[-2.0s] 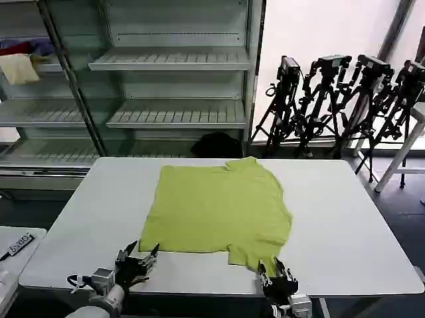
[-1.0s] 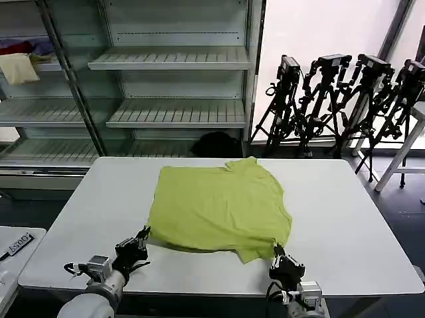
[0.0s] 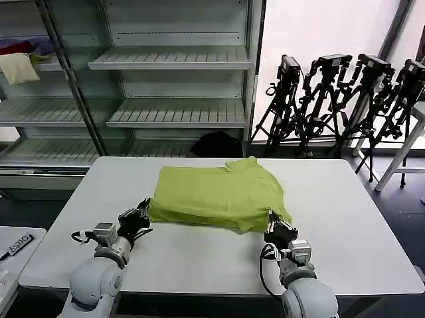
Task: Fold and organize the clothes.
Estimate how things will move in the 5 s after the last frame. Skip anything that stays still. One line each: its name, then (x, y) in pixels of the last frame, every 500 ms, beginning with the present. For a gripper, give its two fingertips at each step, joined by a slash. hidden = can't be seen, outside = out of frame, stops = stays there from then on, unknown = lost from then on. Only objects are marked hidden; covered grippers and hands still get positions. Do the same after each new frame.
lime green T-shirt: (221, 197) (221, 196) (221, 195) (221, 195) (221, 195) (221, 196) (222, 196) (222, 199) (218, 213) (210, 222) (204, 229)
robot's left gripper: (150, 198)/(150, 198) (150, 198)/(150, 198) (140, 199)/(162, 200) (141, 202)/(163, 204) (144, 210)/(166, 212) (151, 213)/(160, 213) (157, 216)/(157, 216) (155, 217)/(155, 217) (145, 232)/(145, 232) (129, 247)/(129, 247) (110, 248)/(136, 251)
robot's right gripper: (268, 203)/(268, 203) (264, 196)/(264, 196) (256, 192)/(279, 188) (273, 201)/(296, 198) (284, 217)/(303, 215) (290, 220)/(290, 220) (288, 220)/(288, 220) (289, 221)/(289, 221) (289, 235)/(289, 235) (287, 250)/(287, 250) (268, 255)/(294, 251)

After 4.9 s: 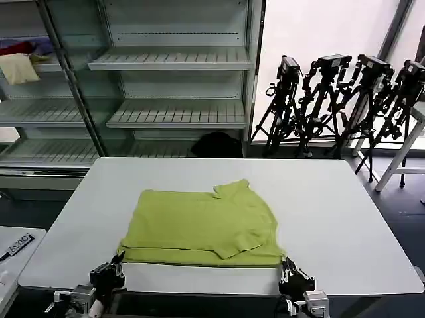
lime green T-shirt: (204, 229) (203, 230) (203, 230) (203, 230) (203, 230) (203, 230) (202, 229) (200, 226) (199, 224) (198, 229) (198, 235)
robot's left gripper: (111, 249)/(136, 252) (105, 240)/(132, 242) (120, 208)/(145, 209) (139, 186)/(160, 190) (138, 182)/(157, 187) (135, 186)/(153, 191) (146, 191)/(147, 191) (148, 191)/(148, 191) (142, 185)/(142, 185) (142, 194)/(142, 194) (141, 209)/(141, 209)
robot's right gripper: (269, 256)/(295, 252) (268, 244)/(294, 241) (258, 205)/(282, 202) (244, 181)/(265, 178) (237, 179)/(257, 176) (236, 181)/(255, 179) (242, 182)/(245, 182) (242, 181)/(242, 181) (243, 176)/(243, 176) (248, 197)/(248, 197) (252, 211)/(252, 211)

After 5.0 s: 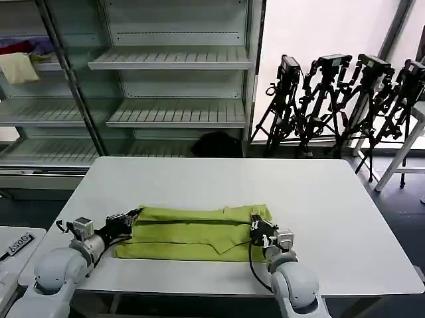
lime green T-shirt: (198, 235) (199, 237) (199, 238) (199, 238) (199, 238) (200, 238) (202, 238) (177, 234) (140, 225) (145, 226) (153, 229)
robot's left gripper: (141, 208)/(141, 208) (141, 217)/(141, 217) (130, 214)/(150, 220) (124, 206)/(146, 209) (121, 223)/(144, 222) (134, 230)/(135, 230) (140, 230)/(140, 230) (117, 214)/(117, 214) (68, 185)/(68, 185) (123, 193)/(123, 193) (168, 211)/(168, 211)
robot's right gripper: (252, 211)/(252, 211) (253, 218)/(253, 218) (247, 224)/(270, 218) (257, 210)/(281, 205) (276, 186)/(303, 185) (283, 182)/(309, 183) (284, 183)/(311, 184) (287, 185)/(313, 185) (291, 189)/(317, 190) (296, 194)/(322, 196) (294, 195)/(319, 196)

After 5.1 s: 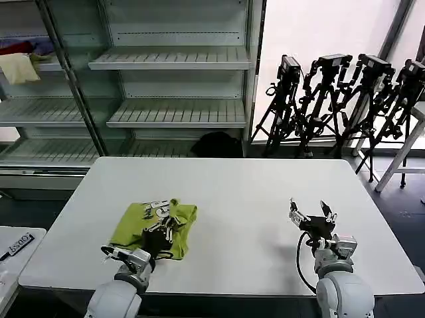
lime green T-shirt: (155, 229) (156, 230) (156, 230) (156, 230) (156, 230) (156, 230) (158, 230) (150, 228) (106, 215) (82, 204) (131, 222)
robot's left gripper: (168, 212)/(182, 218) (179, 218)/(201, 227) (192, 224)/(215, 231) (142, 205)/(165, 207) (116, 208)/(139, 209) (125, 218)/(128, 219) (132, 222)/(132, 222) (127, 216)/(127, 216) (72, 189)/(72, 189) (91, 180)/(91, 180) (170, 214)/(170, 214)
robot's right gripper: (293, 194)/(319, 196) (291, 195)/(316, 196) (289, 196)/(314, 197) (285, 195)/(310, 195) (285, 195)/(311, 195) (285, 196)/(311, 196) (287, 195)/(313, 196) (289, 195)/(315, 196) (288, 195)/(314, 196) (291, 200)/(316, 201) (292, 201)/(318, 202)

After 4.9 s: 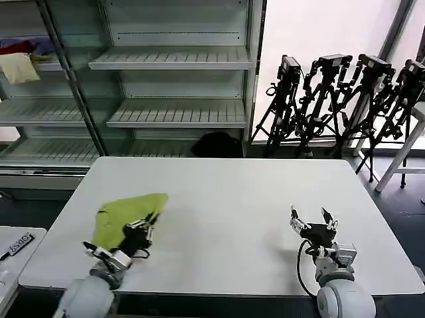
lime green T-shirt: (126, 221) (153, 227) (181, 233) (181, 233) (182, 233) (191, 233) (210, 231) stops
robot's left gripper: (158, 212)/(158, 212) (198, 215)/(219, 231) (203, 210)/(226, 224) (174, 192)/(199, 203) (164, 188)/(190, 198) (160, 189)/(186, 197) (162, 192)/(188, 200) (163, 196)/(188, 204) (161, 198)/(187, 206) (160, 200)/(186, 208) (162, 201)/(187, 209)
robot's right gripper: (294, 202)/(320, 203) (275, 205)/(300, 205) (231, 217)/(254, 215) (209, 230)/(218, 230) (213, 235)/(213, 235) (226, 222)/(226, 222) (234, 221)/(256, 223) (235, 227)/(258, 224) (228, 240)/(251, 232) (241, 230)/(265, 225) (256, 227)/(281, 223)

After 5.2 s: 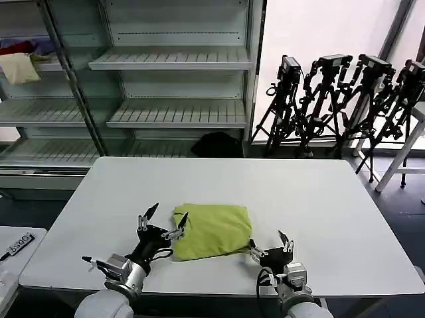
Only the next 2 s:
robot's left gripper: (161, 203)/(186, 210) (161, 204)/(186, 212) (157, 201)/(183, 207) (145, 198)/(170, 202) (132, 200)/(157, 201)
robot's right gripper: (251, 231)/(275, 226) (251, 241)/(275, 235) (275, 228)/(301, 224) (307, 222)/(335, 220) (315, 219)/(343, 217)

